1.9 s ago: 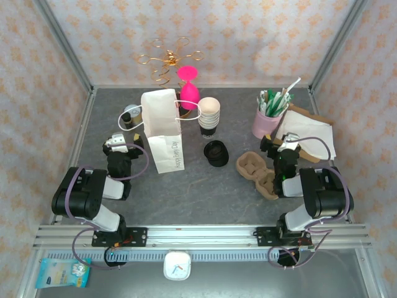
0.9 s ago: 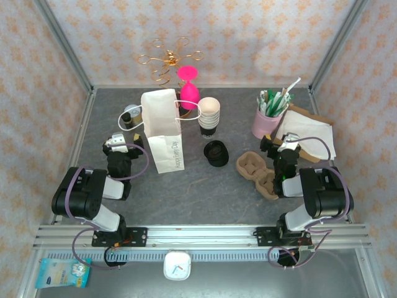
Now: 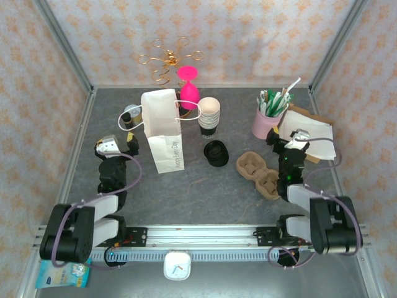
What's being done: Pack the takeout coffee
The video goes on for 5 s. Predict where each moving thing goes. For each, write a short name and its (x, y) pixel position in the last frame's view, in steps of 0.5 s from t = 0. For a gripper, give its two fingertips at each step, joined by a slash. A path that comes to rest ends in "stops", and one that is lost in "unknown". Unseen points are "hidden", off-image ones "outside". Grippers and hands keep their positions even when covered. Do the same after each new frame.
black paper coffee cup: (208, 112) (208, 112) (208, 112) (208, 112) (208, 112) (208, 112) (208, 112) (207, 110) (212, 97) (219, 101) (212, 152)
robot's left gripper: (106, 138)/(129, 133) (103, 140)/(120, 131) (112, 143)/(129, 133) (125, 130)/(143, 121) (130, 121)/(151, 115) (132, 119)/(153, 114) (132, 119)/(153, 113) (133, 115)/(154, 110) (134, 113)/(155, 109) (138, 118)/(158, 116) (141, 146)/(159, 145)
robot's right gripper: (277, 128)/(298, 135) (278, 127)/(294, 139) (258, 121)/(275, 132) (219, 101)/(235, 107) (213, 103)/(224, 105) (215, 106)/(220, 107) (216, 107)/(218, 107) (217, 106)/(217, 106) (221, 93)/(221, 93) (237, 98)/(237, 98) (231, 165)/(231, 165)

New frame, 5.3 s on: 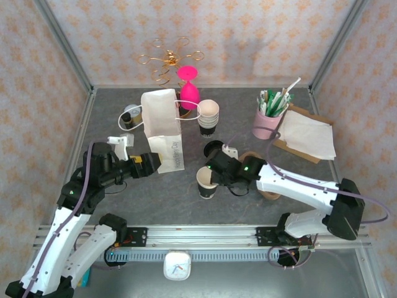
black plastic lid: (215, 150) (215, 150) (215, 150) (215, 150) (215, 150) (214, 150) (213, 149) (213, 147) (215, 142) (218, 148) (221, 152)
robot's left gripper: (144, 158)/(161, 156) (145, 158)/(162, 156) (145, 156)/(161, 154) (154, 159)/(168, 158) (168, 161)/(184, 161) (166, 159)/(184, 159) (166, 159)/(184, 159) (166, 158)/(184, 158) (178, 161)/(196, 160) (194, 158)/(209, 154) (207, 152)/(216, 148)
robot's right gripper: (219, 175)/(219, 175) (214, 178)/(215, 178) (209, 173)/(217, 174) (222, 150)/(235, 154) (219, 147)/(228, 149) (220, 148)/(226, 149) (222, 149)/(225, 149) (222, 147)/(225, 147) (226, 141)/(228, 141) (230, 149)/(232, 149) (234, 152)/(236, 152)

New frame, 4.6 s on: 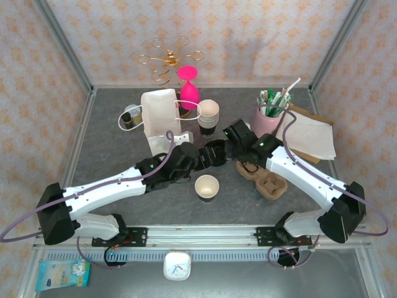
black plastic lid: (219, 150) (222, 152) (222, 153) (223, 153) (225, 153) (227, 138) (223, 119) (224, 100) (229, 90) (233, 88) (233, 88)
robot's left gripper: (197, 157)/(211, 152) (208, 152)/(216, 148) (213, 149)/(218, 147) (216, 150)/(219, 149) (216, 149)/(217, 148) (215, 140)/(216, 139) (215, 119)/(215, 119) (210, 100)/(209, 99) (222, 94)/(221, 93) (225, 89)/(224, 88) (227, 90)/(226, 89)
robot's right gripper: (231, 150)/(233, 150) (234, 152)/(236, 152) (235, 154)/(237, 154) (236, 153)/(238, 153) (233, 150)/(242, 150) (241, 123)/(258, 126) (243, 108)/(253, 109) (243, 99)/(241, 99) (241, 93)/(231, 95) (245, 90)/(233, 91) (242, 84)/(236, 89)

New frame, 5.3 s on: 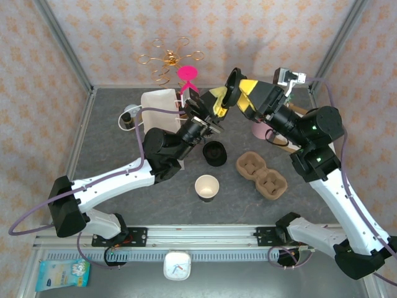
black plastic lid: (233, 88) (232, 89) (232, 89) (232, 90) (234, 91) (233, 96) (222, 130) (216, 151) (210, 171) (207, 184) (207, 184)
robot's left gripper: (227, 90)/(225, 89) (227, 90)/(226, 89) (227, 91)/(226, 90) (227, 91)/(225, 91) (228, 95)/(221, 90) (199, 114)/(192, 104) (166, 131)/(169, 124) (150, 150)/(157, 145) (145, 158)/(154, 153) (142, 161)/(152, 156) (141, 163)/(151, 158)
robot's right gripper: (239, 84)/(233, 89) (239, 83)/(231, 88) (239, 83)/(232, 88) (238, 84)/(232, 89) (240, 85)/(235, 89) (235, 89)/(239, 95) (219, 125)/(231, 129) (208, 170)/(222, 169) (199, 181)/(214, 178) (200, 183)/(215, 179) (199, 185)/(214, 181)

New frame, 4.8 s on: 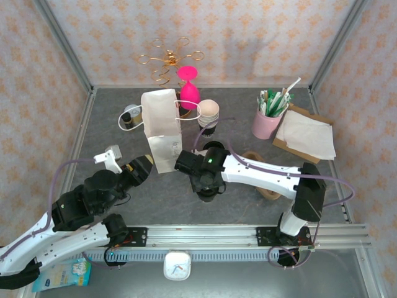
black paper coffee cup: (207, 189) (207, 189) (209, 190) (211, 189) (213, 188) (217, 183) (227, 162) (237, 142) (237, 138) (236, 139) (234, 140)
black plastic lid: (207, 184) (207, 184) (209, 186) (211, 184) (213, 183) (217, 178) (227, 157) (237, 136) (238, 132) (236, 133) (234, 133)
robot's left gripper: (141, 162)/(150, 157) (141, 164)/(151, 159) (141, 164)/(151, 159) (140, 165)/(150, 160) (140, 165)/(150, 159) (142, 165)/(152, 159) (147, 163)/(158, 159) (151, 162)/(162, 158) stops
robot's right gripper: (199, 184)/(214, 180) (199, 184)/(214, 180) (202, 185)/(217, 180) (202, 186)/(218, 181) (201, 185)/(218, 181) (210, 179)/(226, 176) (226, 150)/(243, 150) (235, 132)/(251, 132) (230, 130)/(245, 131) (226, 129)/(244, 129) (230, 120)/(251, 123)

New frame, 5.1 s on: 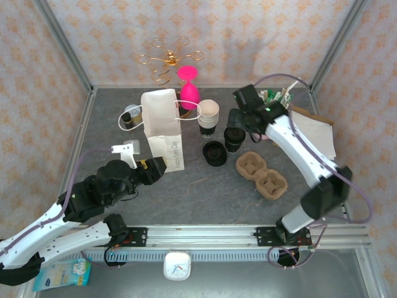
brown pulp cup carrier: (262, 175) (262, 175) (262, 175) (262, 175) (262, 175) (262, 175) (260, 177) (259, 177) (260, 174) (260, 163) (253, 154)
robot's left gripper: (153, 160)/(165, 158) (176, 166)/(187, 167) (181, 167)/(193, 169) (181, 166)/(193, 169) (181, 166)/(192, 169) (180, 165)/(192, 168) (180, 165)/(192, 168) (184, 170)/(195, 173) (184, 169)/(194, 171) (174, 158)/(186, 158) (136, 129)/(155, 123)
robot's right gripper: (235, 121)/(256, 125) (258, 162)/(278, 172) (257, 168)/(269, 177) (257, 170)/(267, 177) (258, 171)/(266, 177) (258, 171)/(266, 176) (256, 172)/(265, 178) (255, 177)/(264, 181) (257, 169)/(266, 173) (257, 160)/(266, 163) (249, 145)/(259, 148)

